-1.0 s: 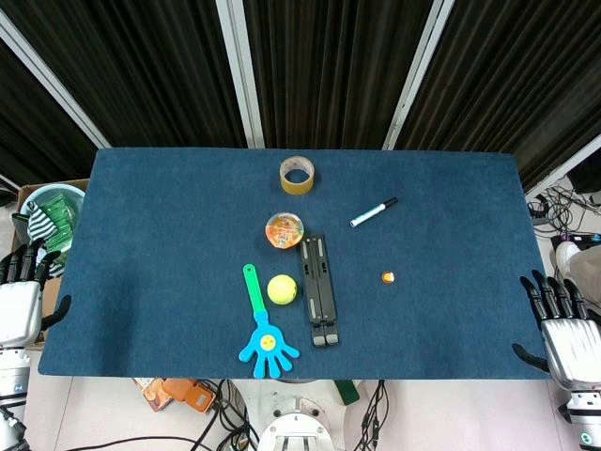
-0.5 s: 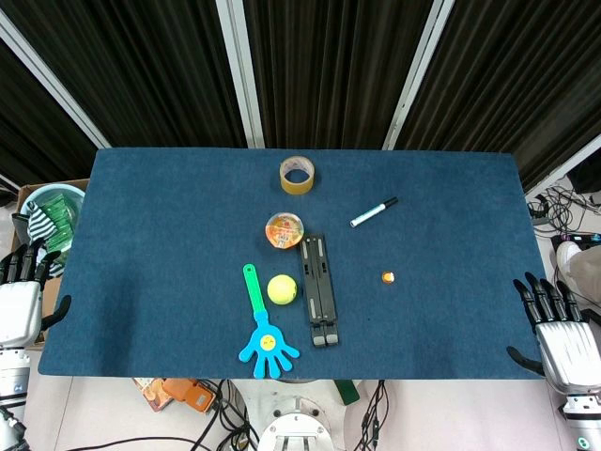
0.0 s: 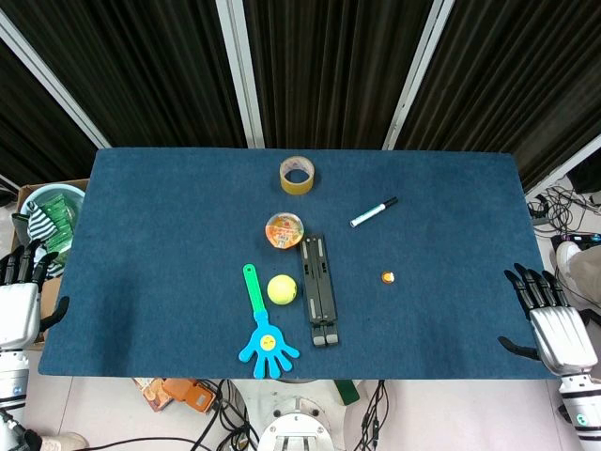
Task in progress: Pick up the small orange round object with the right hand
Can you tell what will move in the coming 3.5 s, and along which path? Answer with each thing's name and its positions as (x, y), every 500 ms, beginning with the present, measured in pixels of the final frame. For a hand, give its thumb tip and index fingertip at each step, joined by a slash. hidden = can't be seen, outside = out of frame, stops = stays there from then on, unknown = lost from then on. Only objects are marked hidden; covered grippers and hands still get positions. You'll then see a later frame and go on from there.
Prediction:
small orange round object: (388, 277) (388, 277) (388, 277) (388, 277) (388, 277) (388, 277) (388, 271) (377, 251)
right hand: (501, 339)/(506, 272) (453, 304)/(448, 252) (420, 294)/(412, 253) (401, 292)/(394, 259) (391, 288)/(386, 265) (388, 284)/(385, 269) (387, 279)/(385, 266) (375, 260)/(374, 245)

